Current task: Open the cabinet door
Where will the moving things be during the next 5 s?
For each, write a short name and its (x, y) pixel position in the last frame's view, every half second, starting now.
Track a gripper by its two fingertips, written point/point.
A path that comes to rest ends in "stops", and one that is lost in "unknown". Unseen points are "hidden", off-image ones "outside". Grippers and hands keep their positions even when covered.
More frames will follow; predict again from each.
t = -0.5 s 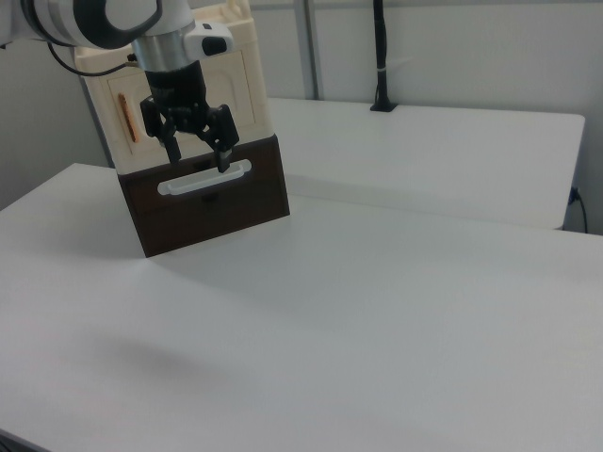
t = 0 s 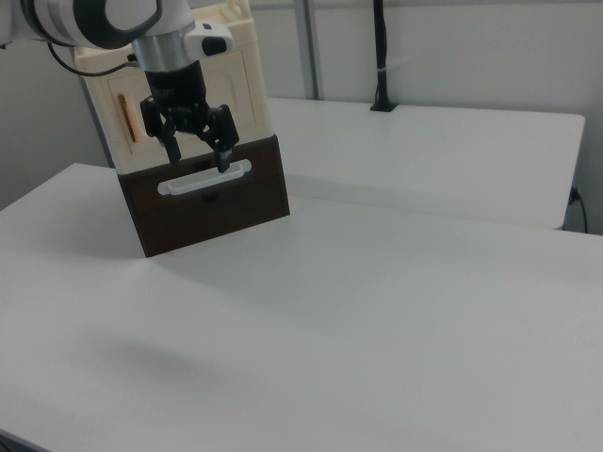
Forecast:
gripper: (224, 170)/(180, 162) (224, 170)/(180, 162) (224, 170)/(180, 162) (224, 170)/(180, 162) (224, 169)/(179, 162) (226, 169)/(176, 167) (224, 169)/(172, 170) (204, 157)/(154, 160) (179, 137)/(145, 139) (161, 112)/(129, 117) (154, 104)/(125, 110)

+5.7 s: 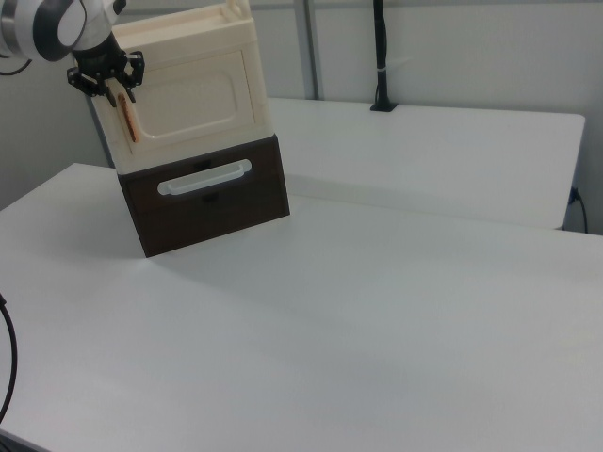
cream cabinet door with orange handle: (184, 102) (183, 101) (183, 101) (185, 104) (194, 107) (217, 108) (241, 109) (255, 110) (258, 110) stops
gripper: (134, 99)/(117, 104) (128, 100)/(116, 103) (126, 101)/(119, 102) (130, 106)/(123, 107) (143, 116)/(135, 117) (215, 125)/(185, 125) (306, 131)/(266, 130) (345, 121)/(291, 120) (264, 135)/(212, 130) (208, 158)/(164, 151) (216, 162)/(172, 155)

